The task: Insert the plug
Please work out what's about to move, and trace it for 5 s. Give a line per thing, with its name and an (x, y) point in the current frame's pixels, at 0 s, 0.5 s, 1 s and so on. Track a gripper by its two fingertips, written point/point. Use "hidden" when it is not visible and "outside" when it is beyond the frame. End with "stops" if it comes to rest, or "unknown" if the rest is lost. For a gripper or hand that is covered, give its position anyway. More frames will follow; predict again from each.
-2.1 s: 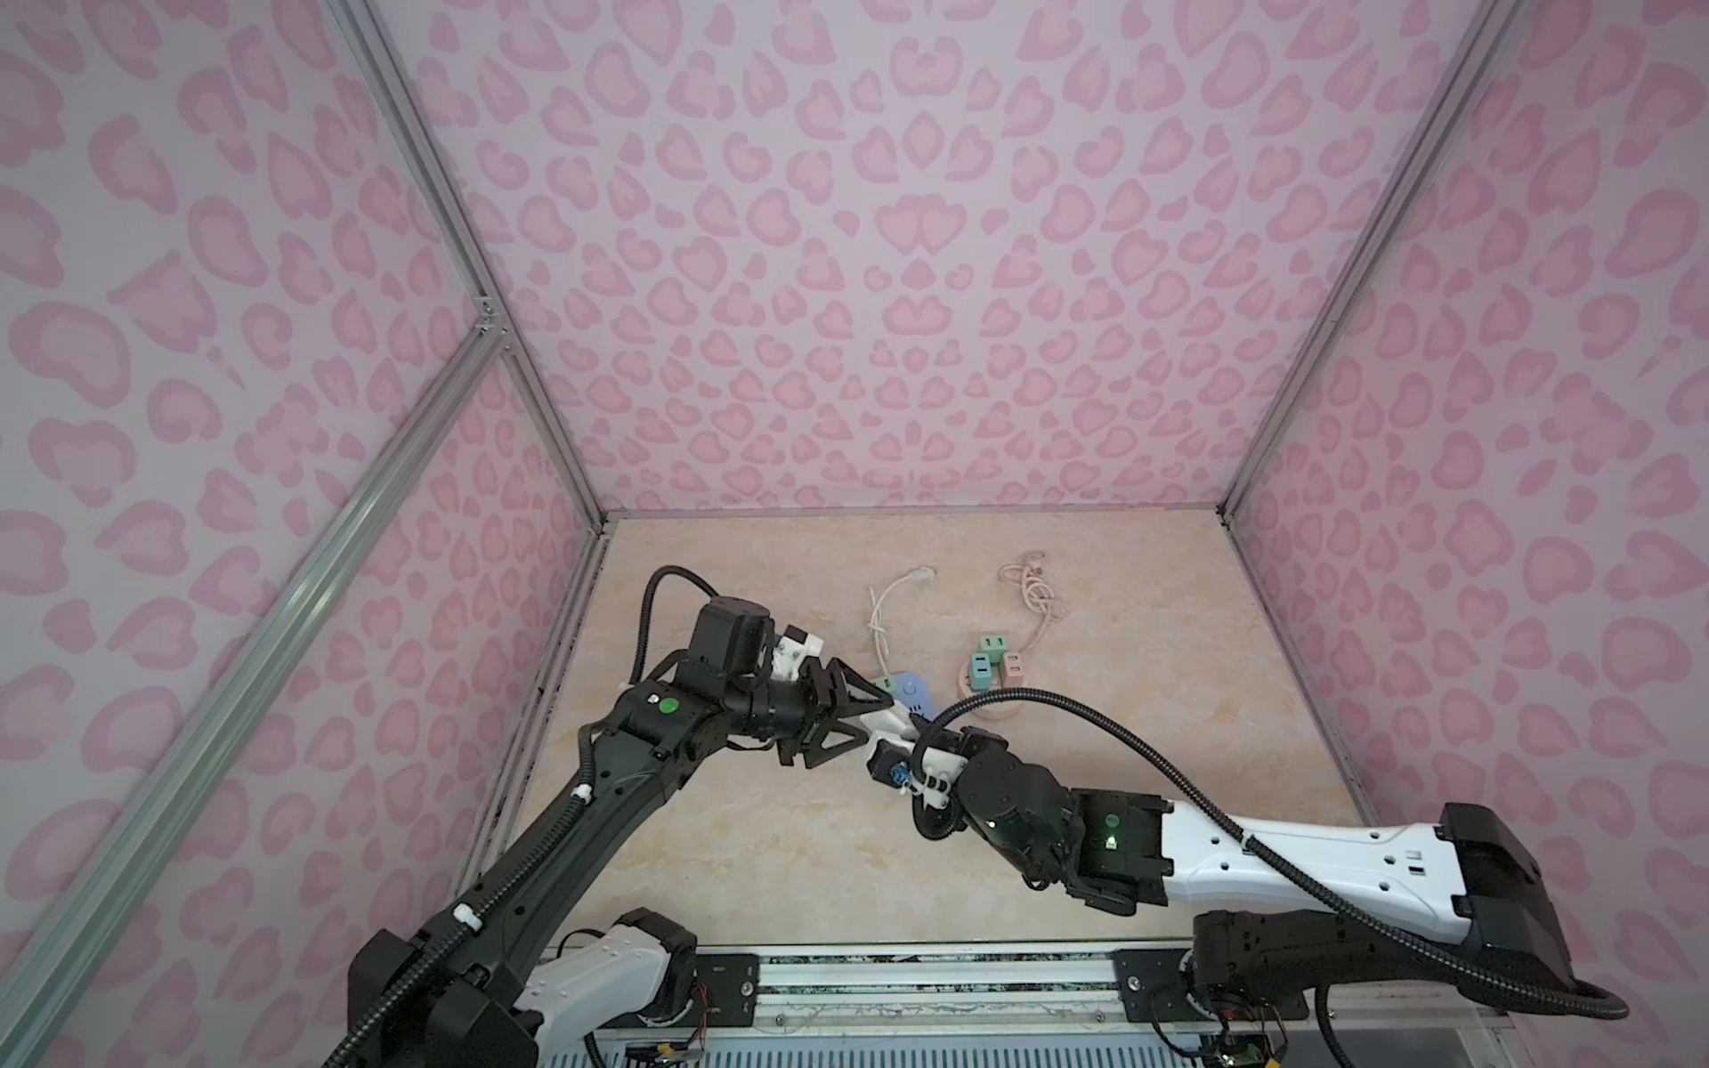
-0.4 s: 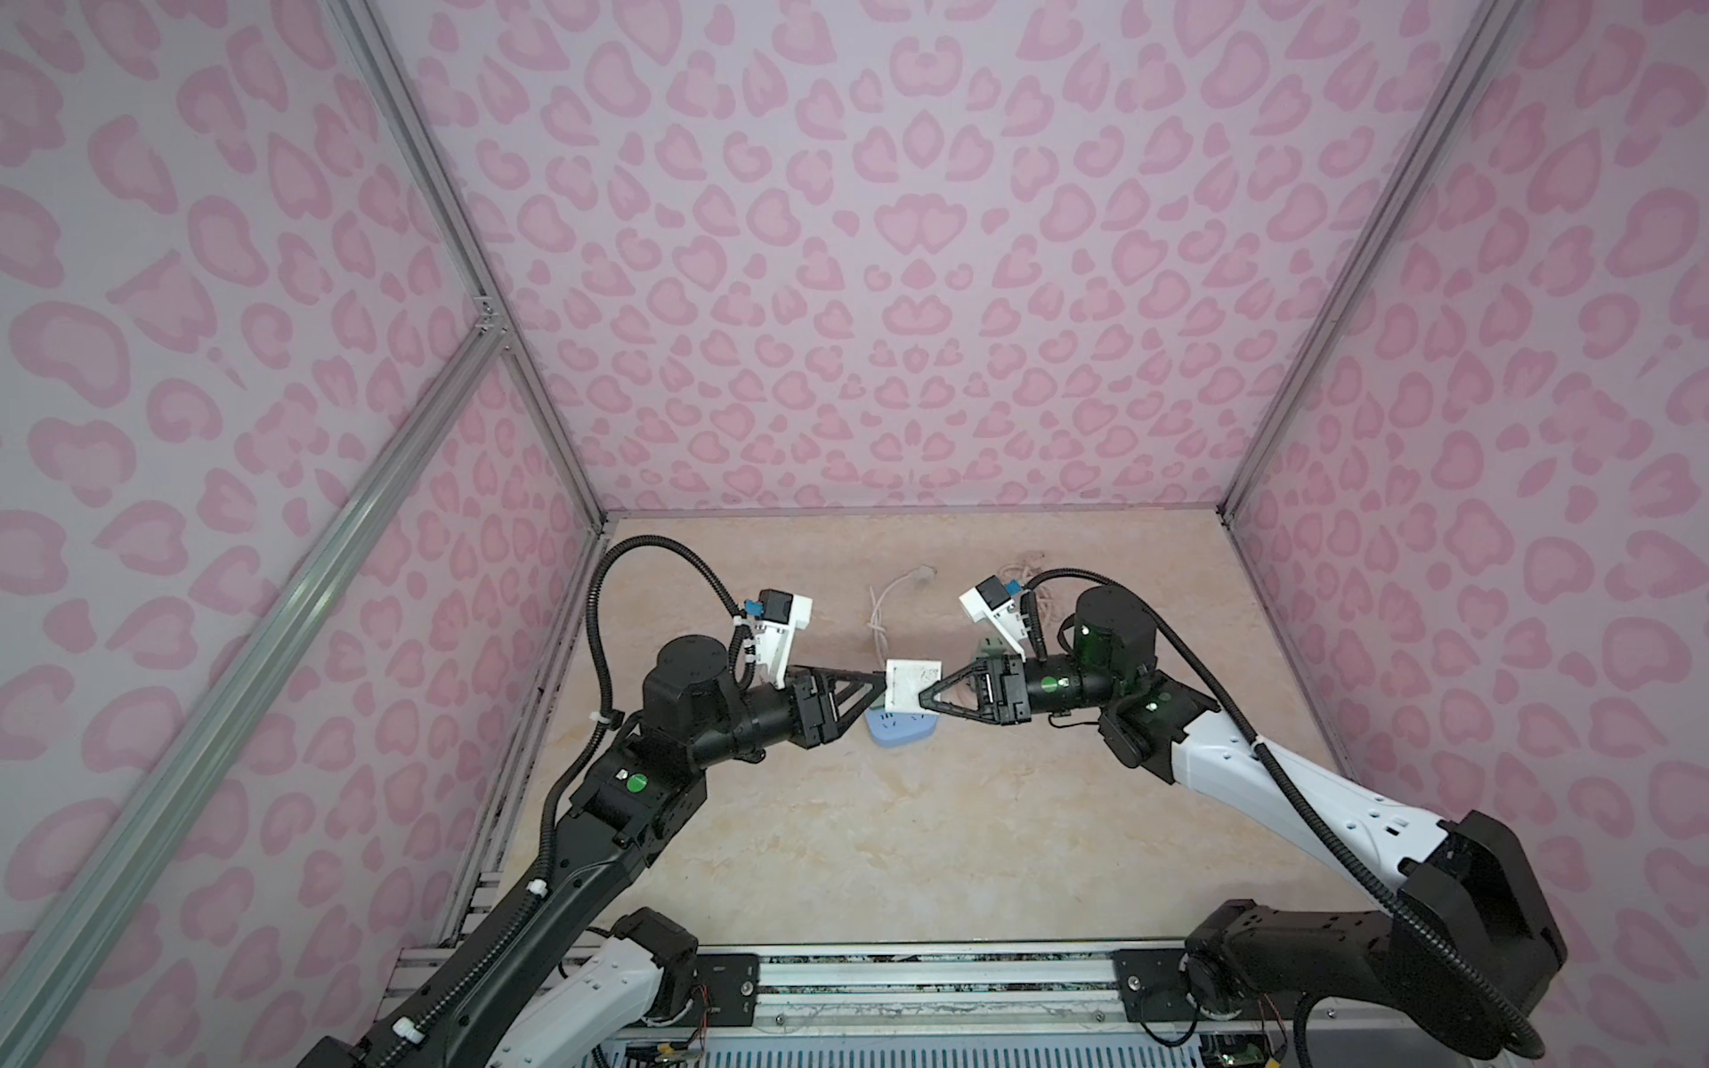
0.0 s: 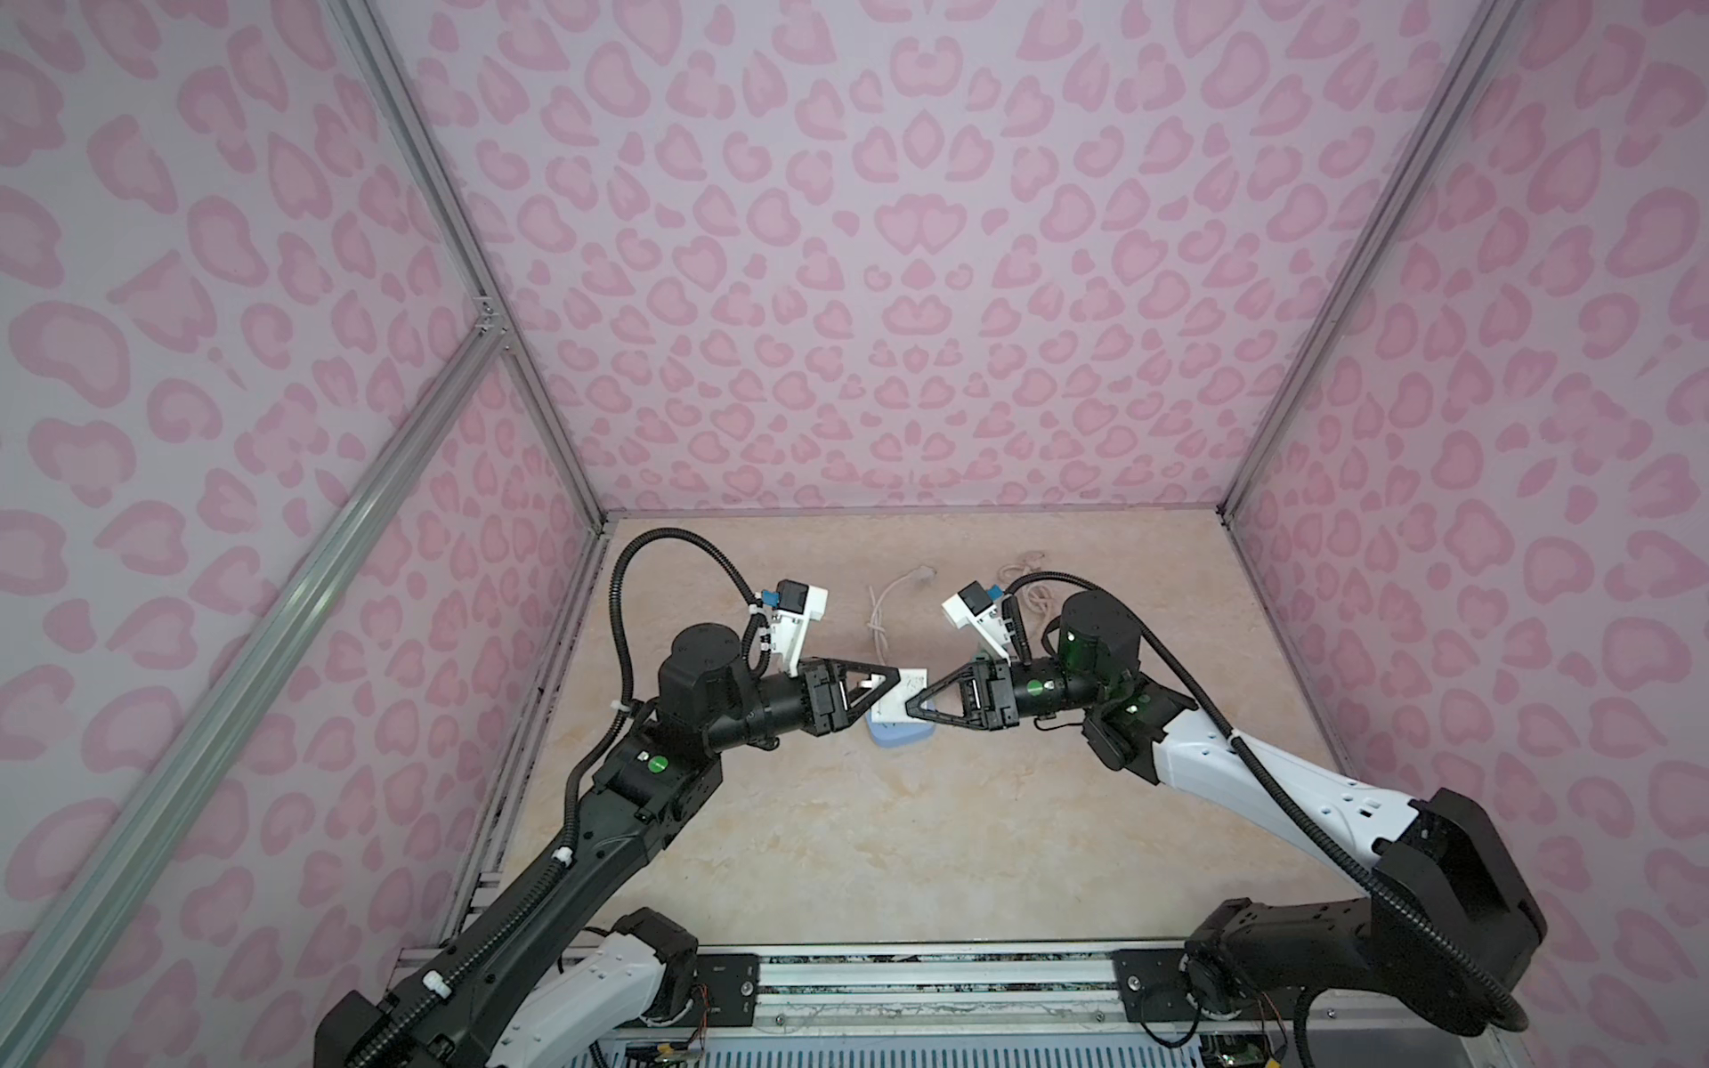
white plug adapter: (900, 694) (895, 668) (894, 658) (890, 675) (868, 666) (868, 653) (868, 649) (876, 649) (921, 673) (963, 705) (942, 702)
robot's left gripper: (883, 674)/(898, 677) (880, 653)/(890, 653) (878, 643)/(888, 642) (874, 660)/(884, 658) (842, 652)/(852, 647) (845, 640)/(852, 634) (845, 636)/(851, 631) (816, 628)/(838, 615) (736, 668)/(772, 651) (745, 699)/(780, 683) (755, 699)/(787, 683)
robot's right gripper: (908, 706)/(907, 706) (899, 676)/(893, 678) (899, 665)/(894, 667) (897, 633)/(890, 639) (907, 639)/(902, 643) (884, 651)/(881, 656) (869, 633)/(864, 638) (884, 634)/(882, 640) (921, 655)/(937, 653) (946, 687)/(963, 681) (923, 682)/(940, 676)

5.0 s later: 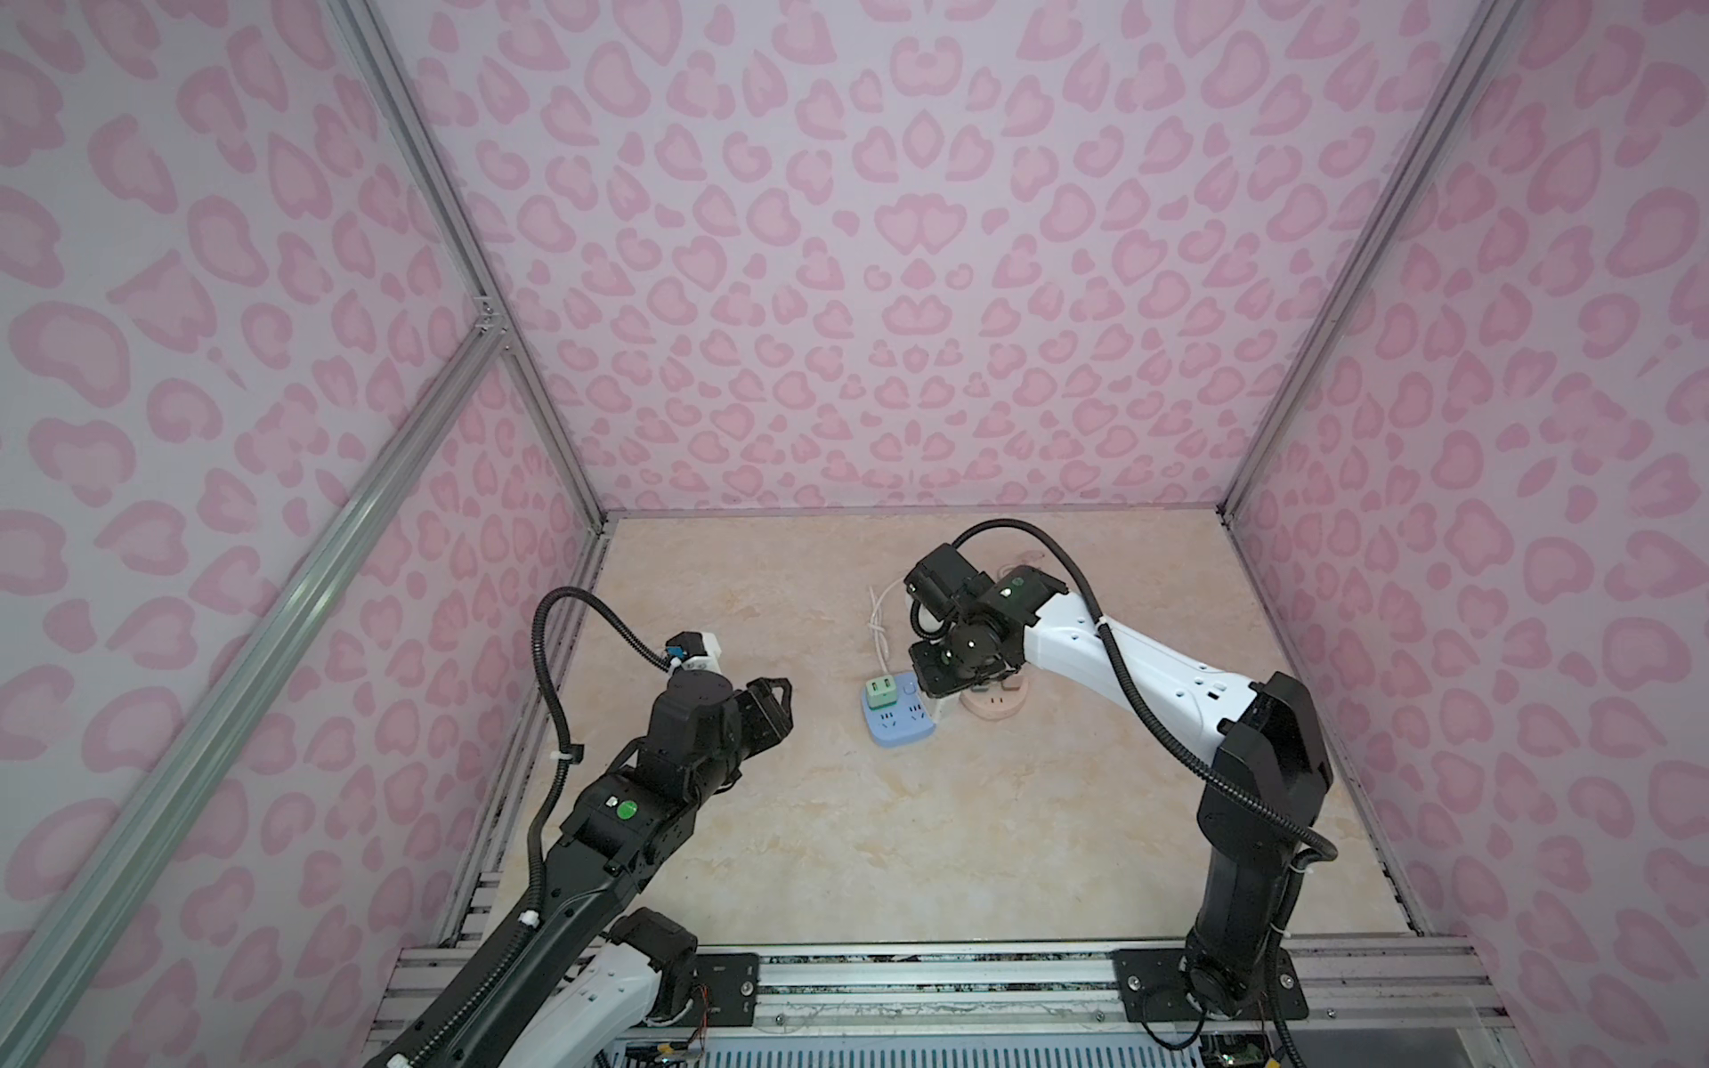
robot's left gripper: (755, 699)/(787, 683) (753, 699)/(784, 683) (753, 701)/(784, 685) (754, 705)/(785, 689) (754, 705)/(785, 689) (755, 706)/(787, 690) (754, 705)/(786, 689) (753, 708)/(785, 692) (752, 712)/(784, 696) (750, 710)/(782, 694) (701, 694)/(766, 659)
robot's right gripper: (925, 683)/(941, 677) (913, 682)/(930, 677) (908, 686)/(925, 680) (916, 692)/(932, 686) (911, 692)/(928, 686) (910, 692)/(926, 686) (909, 694)/(925, 689) (910, 705)/(926, 699) (911, 697)/(928, 694) (901, 706)/(942, 702) (960, 664)/(1030, 655)

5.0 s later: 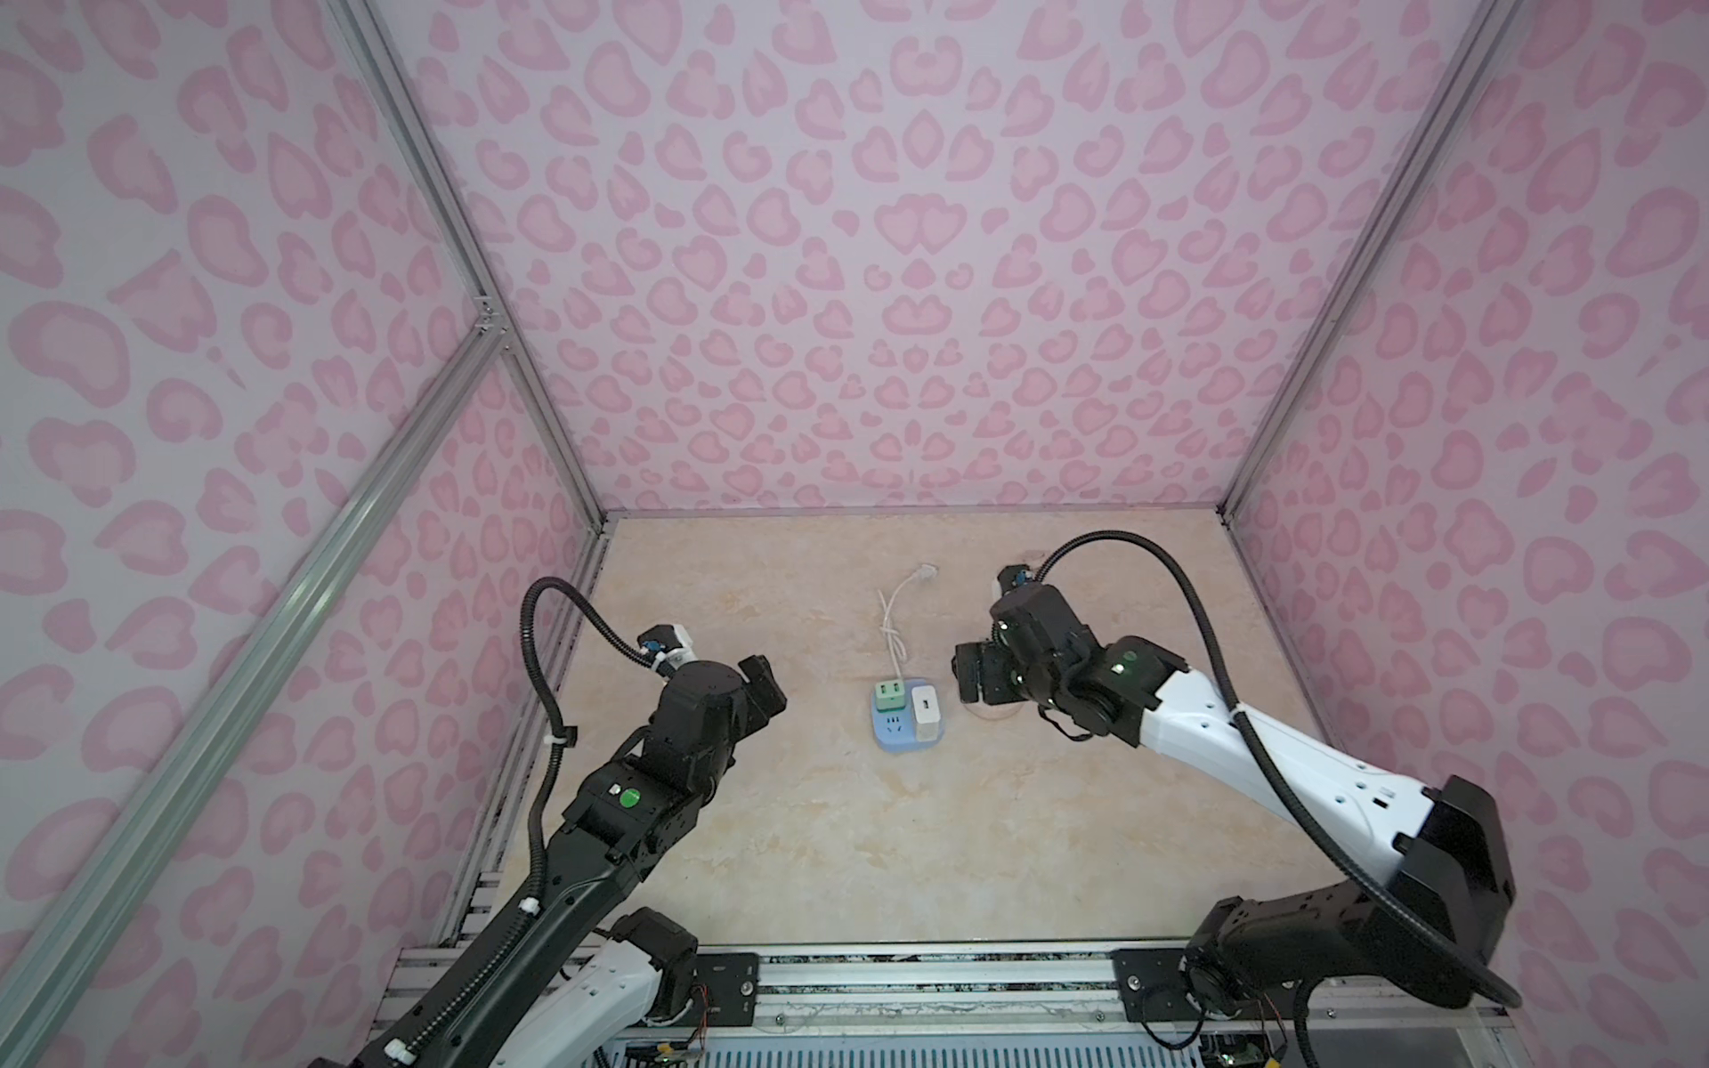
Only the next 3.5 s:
robot's left gripper: (701, 694)/(766, 659) (684, 634)/(755, 607) (568, 714)/(626, 667) (613, 665)/(675, 636) (626, 675)/(689, 650) stops
robot's right gripper: (960, 664)/(1030, 655) (1071, 633)/(1151, 626) (1058, 646)/(1134, 634) (1056, 648)/(1129, 638) (1100, 655)/(1173, 646) (1120, 662)/(1185, 664) (1115, 655)/(1183, 655) unknown

